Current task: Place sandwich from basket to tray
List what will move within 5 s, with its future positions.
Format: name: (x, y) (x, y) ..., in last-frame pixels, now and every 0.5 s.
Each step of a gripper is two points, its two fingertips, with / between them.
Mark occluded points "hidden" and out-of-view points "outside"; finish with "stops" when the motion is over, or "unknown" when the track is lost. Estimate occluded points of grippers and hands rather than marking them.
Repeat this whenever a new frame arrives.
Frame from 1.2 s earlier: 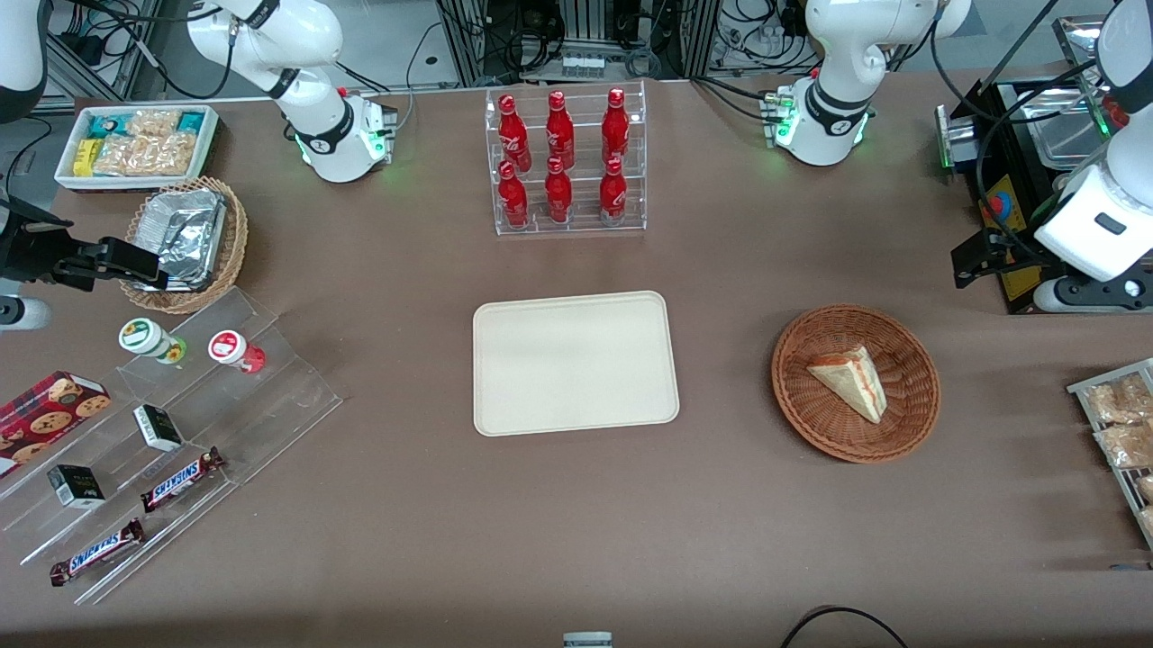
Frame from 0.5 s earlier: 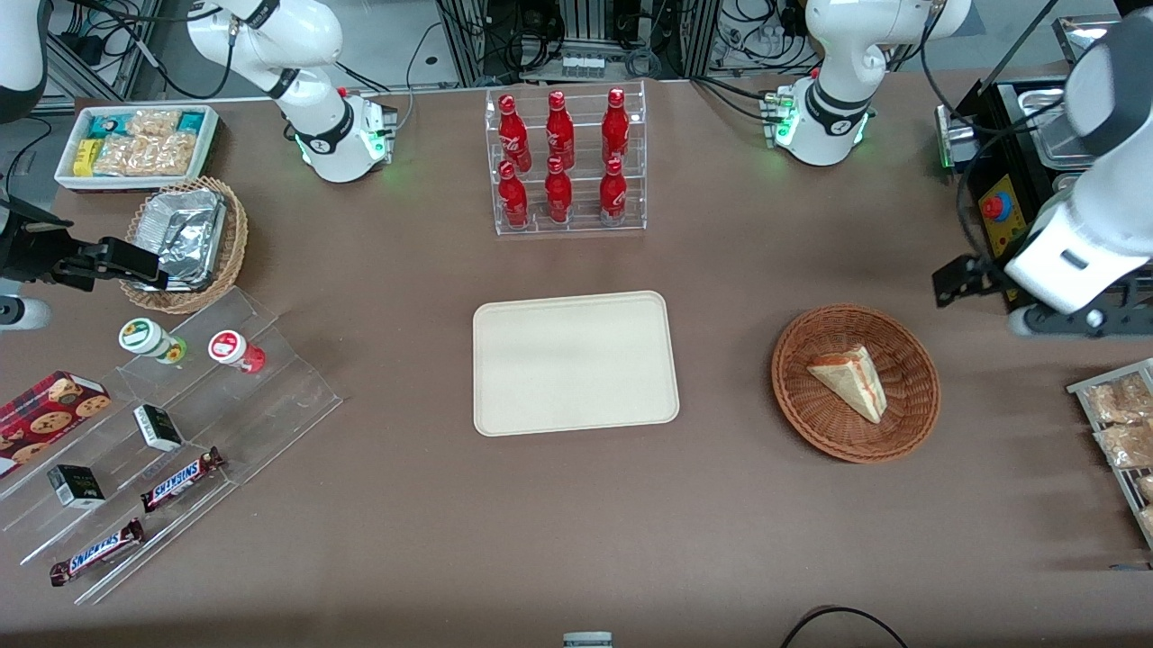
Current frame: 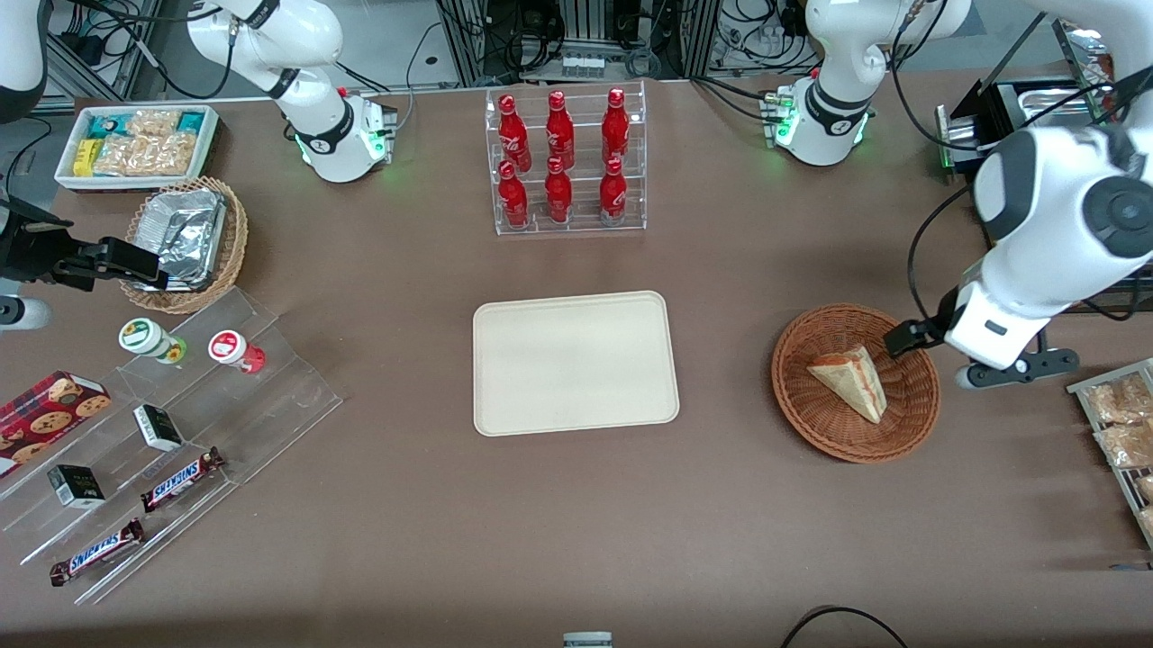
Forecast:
triangular sandwich: (852, 382) (852, 382) (852, 382) (852, 382) (828, 379) (799, 377) (759, 372) (687, 362) (615, 353) (585, 349) (578, 349)
gripper: (894, 353)/(953, 341) (863, 374)/(907, 350) (844, 382)/(883, 357) (839, 381)/(876, 357) (845, 375)/(857, 367) (848, 368)/(856, 363) (740, 339)/(748, 338) (633, 326)/(642, 326) (591, 328)/(598, 329) (581, 329)/(588, 330) (565, 332)/(575, 333)

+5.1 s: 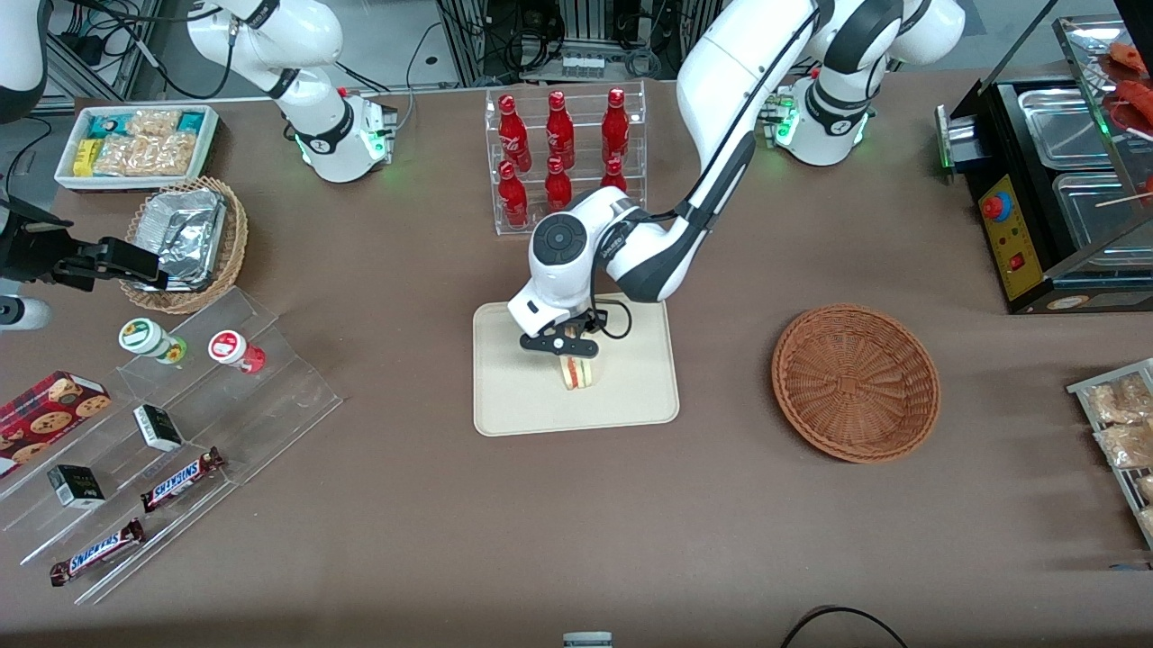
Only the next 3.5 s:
gripper: (560, 331)/(577, 333) (549, 326)/(596, 330) (592, 315)/(649, 313) (714, 303)/(779, 297) (840, 293)/(908, 293) (890, 264)/(959, 264) (940, 278)/(1012, 279) (944, 294)/(1018, 295)

